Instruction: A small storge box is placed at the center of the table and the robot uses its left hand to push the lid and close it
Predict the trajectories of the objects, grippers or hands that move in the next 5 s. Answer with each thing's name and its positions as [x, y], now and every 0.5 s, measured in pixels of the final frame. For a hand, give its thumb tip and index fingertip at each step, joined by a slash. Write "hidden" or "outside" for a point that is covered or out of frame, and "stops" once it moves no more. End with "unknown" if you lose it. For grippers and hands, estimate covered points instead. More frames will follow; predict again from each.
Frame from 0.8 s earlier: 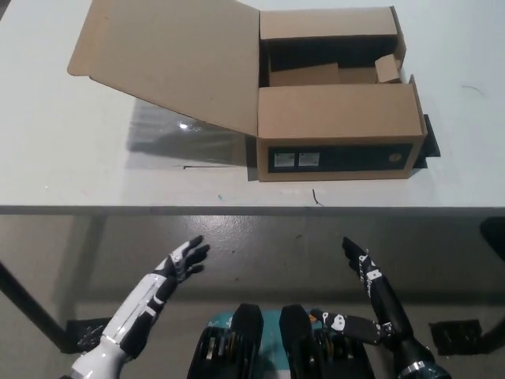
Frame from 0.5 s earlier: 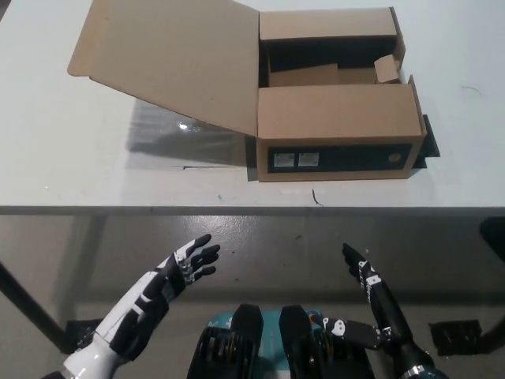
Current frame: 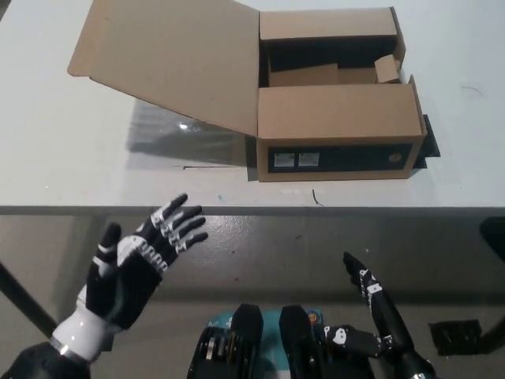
brown cardboard box lid: [172, 55] [172, 55] [172, 55] [172, 55] [172, 55] [226, 41] [349, 54] [343, 68] stops
left robot hand: [115, 226]/[185, 196] [72, 187]/[154, 158] [37, 148]/[128, 120] [47, 130]/[132, 109] [67, 103]/[145, 90] [101, 24]/[185, 21] [256, 10]/[325, 32] [273, 62]/[335, 84] [245, 66]/[314, 82] [189, 144]/[271, 141] [159, 217]/[220, 205]
right robot hand: [314, 328]/[346, 253] [314, 328]/[346, 253] [313, 326]/[345, 251] [312, 324]/[344, 248] [312, 323]/[343, 247] [312, 325]/[342, 249] [309, 325]/[339, 247] [307, 319]/[336, 242] [306, 320]/[335, 243] [307, 324]/[335, 245] [308, 326]/[335, 247]

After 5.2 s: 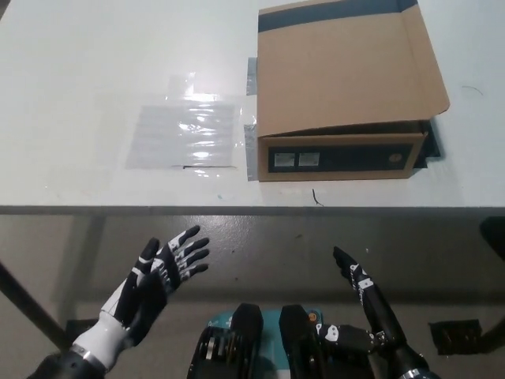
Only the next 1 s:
left robot hand: [155, 239]/[198, 227] [159, 262]/[184, 245] [173, 263]/[183, 237]

